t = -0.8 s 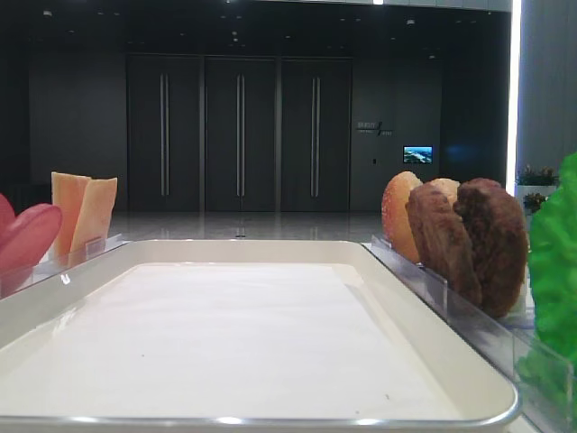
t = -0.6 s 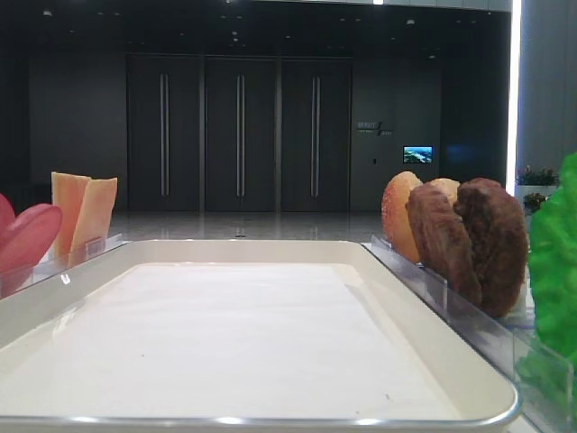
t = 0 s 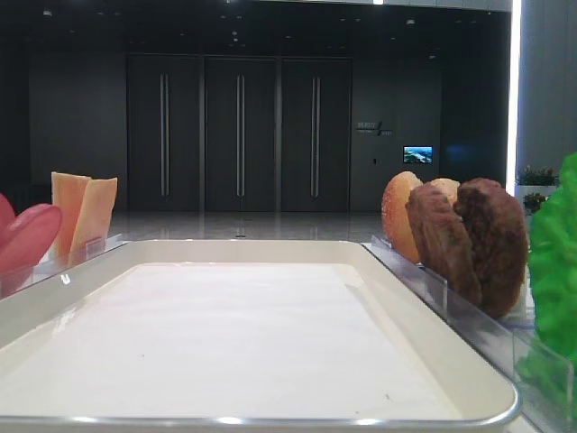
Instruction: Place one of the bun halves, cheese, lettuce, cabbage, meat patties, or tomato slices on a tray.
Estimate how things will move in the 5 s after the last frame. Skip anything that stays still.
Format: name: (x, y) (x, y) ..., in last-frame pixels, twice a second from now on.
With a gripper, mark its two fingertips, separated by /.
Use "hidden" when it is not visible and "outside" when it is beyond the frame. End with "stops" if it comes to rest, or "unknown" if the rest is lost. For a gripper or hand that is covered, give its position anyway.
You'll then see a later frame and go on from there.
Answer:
toasted bun half: hidden hidden hidden hidden hidden hidden hidden hidden (27, 140) (197, 203) (236, 235)
robot's left gripper: outside outside outside outside outside outside outside outside outside/(21, 108) (228, 197)/(245, 189) (253, 228)/(269, 219)

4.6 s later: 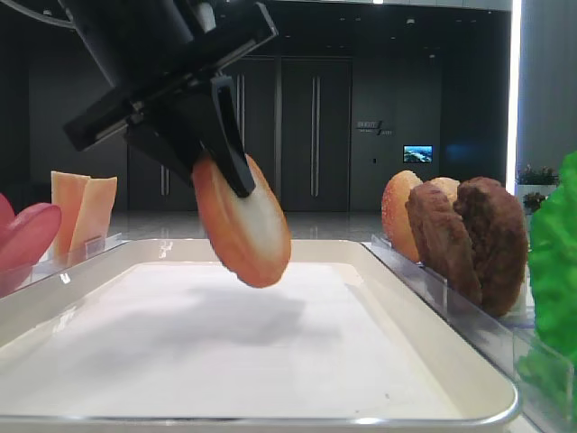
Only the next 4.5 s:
toasted bun half: (242, 219) (234, 239) (227, 258) (218, 277) (206, 293) (194, 309) stops
robot's left gripper: (235, 211)/(252, 202) (254, 235)/(270, 226) (252, 250)/(271, 240) (128, 253)/(177, 242) (112, 112)/(171, 99) outside/(32, 110) outside outside stops

